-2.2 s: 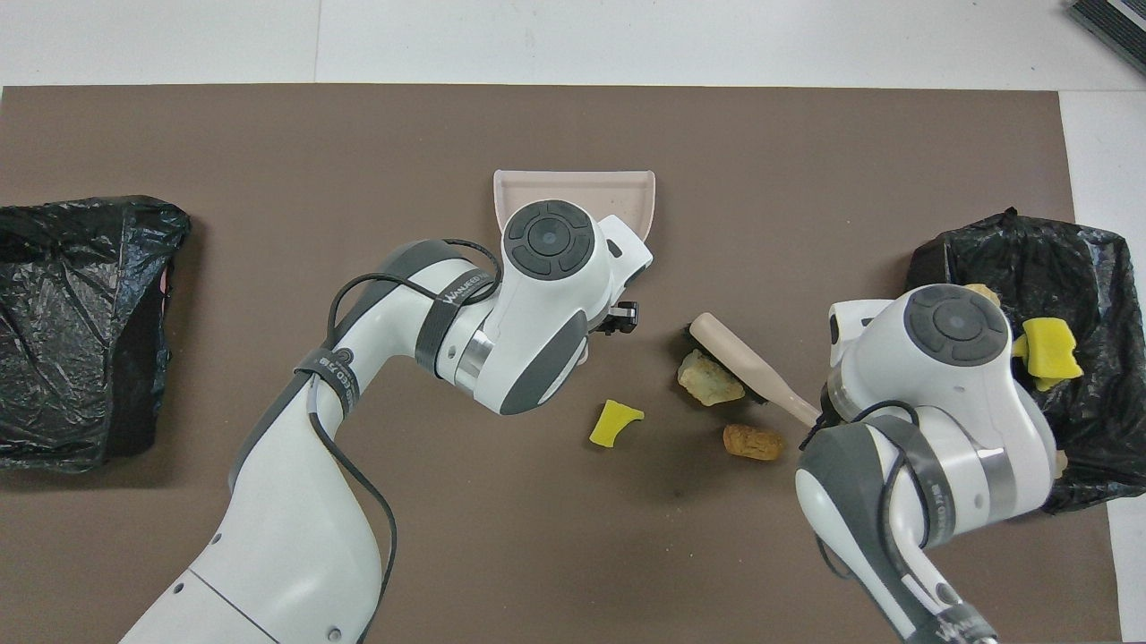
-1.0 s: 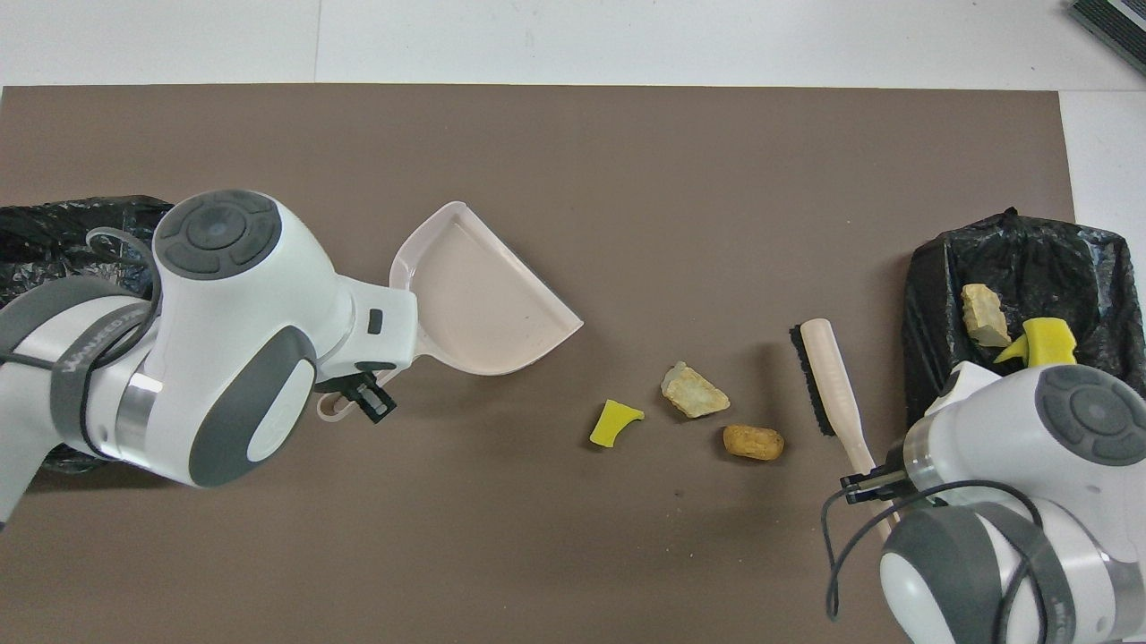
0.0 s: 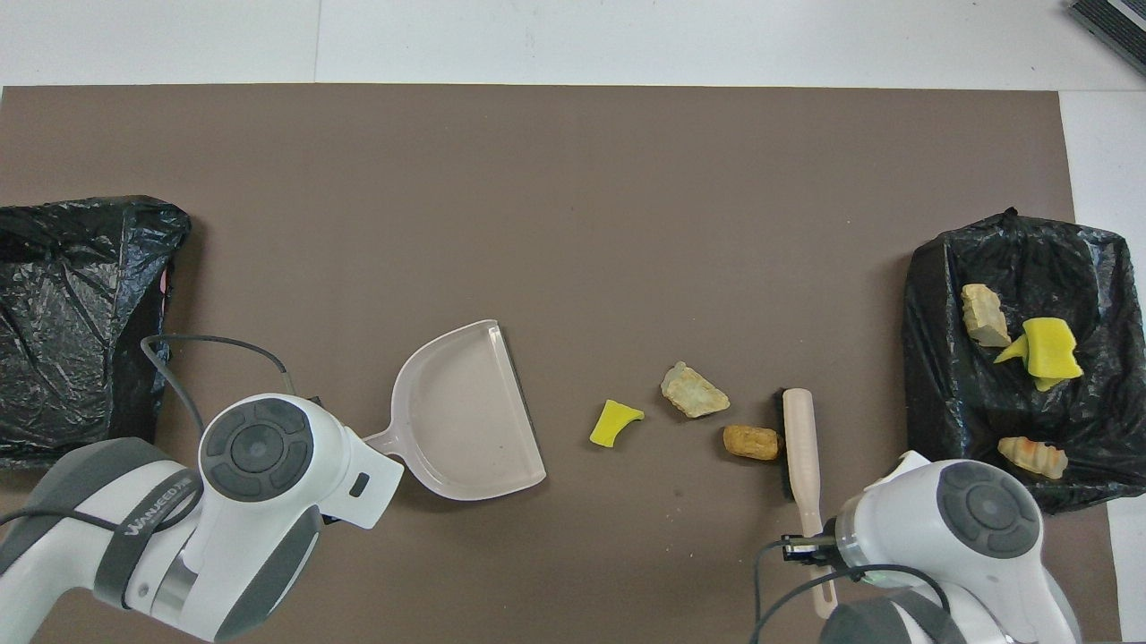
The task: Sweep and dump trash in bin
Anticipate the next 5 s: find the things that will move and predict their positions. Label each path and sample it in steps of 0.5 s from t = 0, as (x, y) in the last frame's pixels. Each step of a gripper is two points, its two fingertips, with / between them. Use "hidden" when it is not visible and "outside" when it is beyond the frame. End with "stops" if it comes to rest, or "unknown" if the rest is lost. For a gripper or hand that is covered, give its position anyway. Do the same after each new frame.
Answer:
beige dustpan: (457, 419) (471, 419) (480, 413) (483, 409) (483, 406) (480, 397) (476, 387) (475, 385) (471, 384) (422, 357) (306, 306)
beige hand brush: (808, 488) (738, 474) (637, 457) (553, 455) (572, 458) (596, 398) (582, 353) (565, 376) (581, 401) (638, 402) (653, 431)
yellow sponge scrap: (614, 422) (614, 422) (560, 414) (484, 401) (485, 398) (480, 388) (475, 380) (468, 396) (460, 408) (414, 381) (304, 331)
pale bread chunk: (693, 388) (682, 387) (602, 365) (531, 339) (527, 332) (524, 325) (509, 312) (485, 337) (474, 362) (426, 334) (306, 280)
brown nugget: (752, 442) (690, 434) (597, 431) (514, 432) (504, 431) (503, 420) (500, 410) (501, 415) (500, 418) (457, 387) (350, 326)
robot's left gripper: (345, 475)/(338, 451) (363, 480)/(354, 457) (376, 481)/(367, 459) (378, 481)/(368, 459) (380, 479)/(370, 458) (382, 478)/(370, 457) (386, 477)/(372, 458) (387, 478)/(372, 459) (389, 479)/(373, 461) (333, 450)/(313, 435) (184, 410)/(157, 401)
robot's right gripper: (792, 562)/(773, 559) (721, 536)/(701, 534) (612, 512)/(593, 510) (551, 523)/(531, 523) (616, 530)/(597, 537) (658, 457)/(641, 468) (620, 393)/(605, 404) (622, 406)/(611, 421) (661, 444)/(650, 461) (733, 453)/(717, 466) (663, 537)/(642, 543)

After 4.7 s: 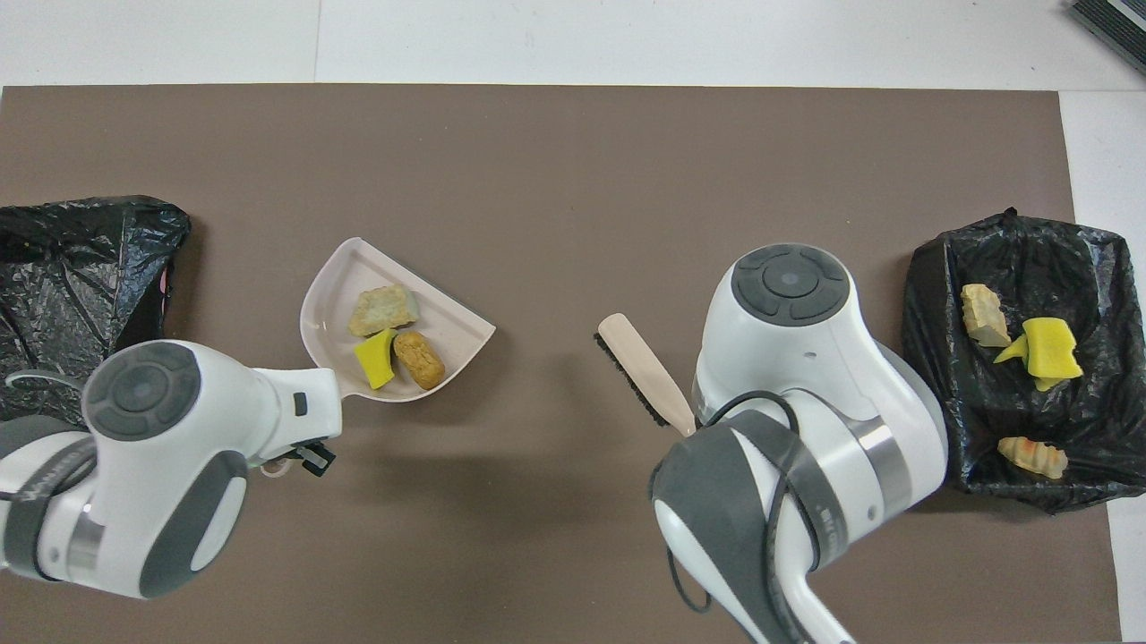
beige dustpan: (381, 334) (237, 279) (110, 317) (14, 364) (9, 385) (13, 360) (17, 337) (15, 333) (10, 401) (6, 425) (4, 419)
beige hand brush: (673, 401) (634, 459) (586, 487) (551, 506) stops
yellow sponge scrap: (374, 358) (239, 306) hidden hidden hidden (4, 343) (10, 335) (11, 333) hidden hidden hidden
pale bread chunk: (381, 310) (237, 253) (101, 287) (2, 313) (16, 326) (64, 311) (90, 285) stops
brown nugget: (419, 360) (287, 296) (130, 338) (14, 370) (14, 388) (48, 372) (79, 341) (90, 332) (93, 340) stops
robot's left gripper: (268, 429)/(245, 417) (86, 423)/(59, 413) outside outside outside outside outside outside outside outside outside
robot's right gripper: (700, 489)/(680, 499) (617, 568)/(596, 571) (568, 575)/(549, 577) (590, 569)/(524, 576) (650, 517)/(569, 536) (757, 426)/(671, 456) (901, 339)/(818, 382) (1027, 287)/(935, 323) (1098, 282)/(996, 293) (1088, 306)/(992, 312) (1082, 307)/(986, 314)

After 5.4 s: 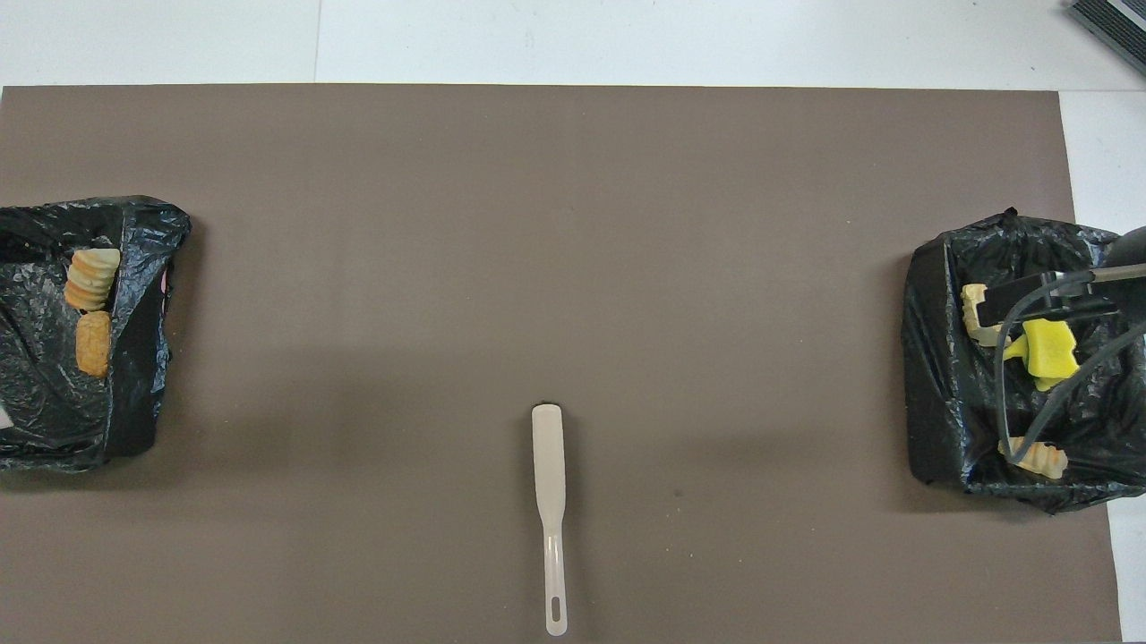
beige dustpan: (2, 417) (9, 427) (15, 397) (42, 319) (115, 299) (276, 282) (460, 250) (532, 237) (571, 253) (563, 254) (550, 247)
yellow sponge scrap: hidden (17, 398) (42, 404) (29, 417) stops
robot's left gripper: outside outside outside outside outside (185, 388)/(155, 376) (421, 366)/(392, 360) (544, 345)/(519, 345) (587, 357)/(563, 357) (573, 359)/(550, 358) (558, 346)/(536, 345)

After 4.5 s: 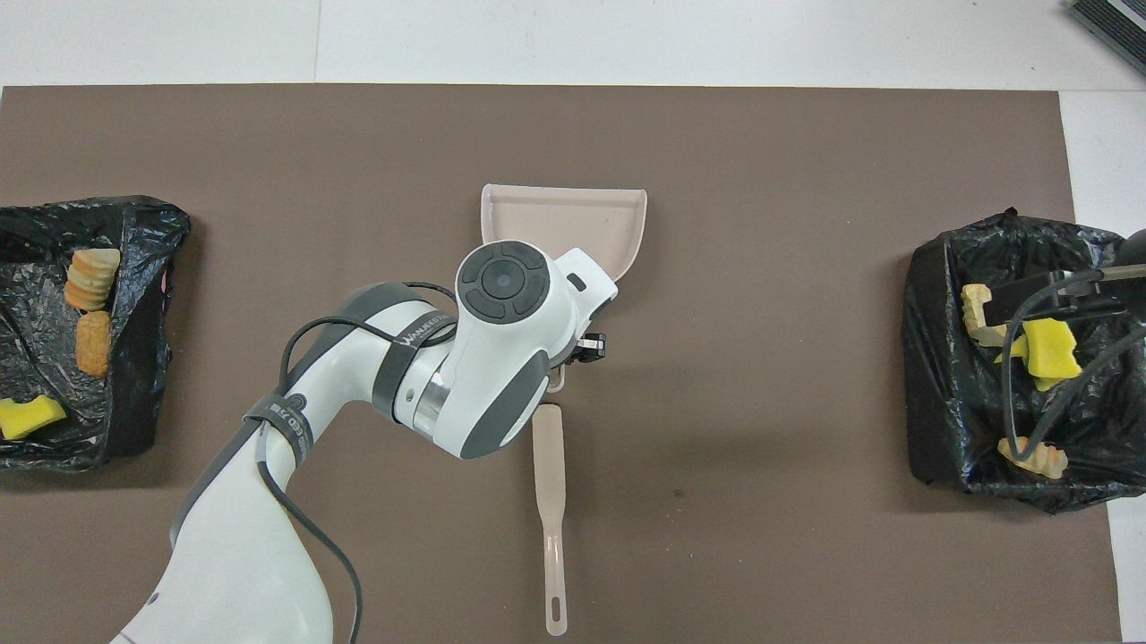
robot's left gripper: (571, 357)/(548, 356) (559, 346)/(536, 345) (575, 346)/(538, 347) (524, 325)/(452, 334) (370, 316)/(288, 340) (246, 315)/(162, 343) (175, 338)/(84, 346) (104, 370)/outside (68, 371)/outside stops

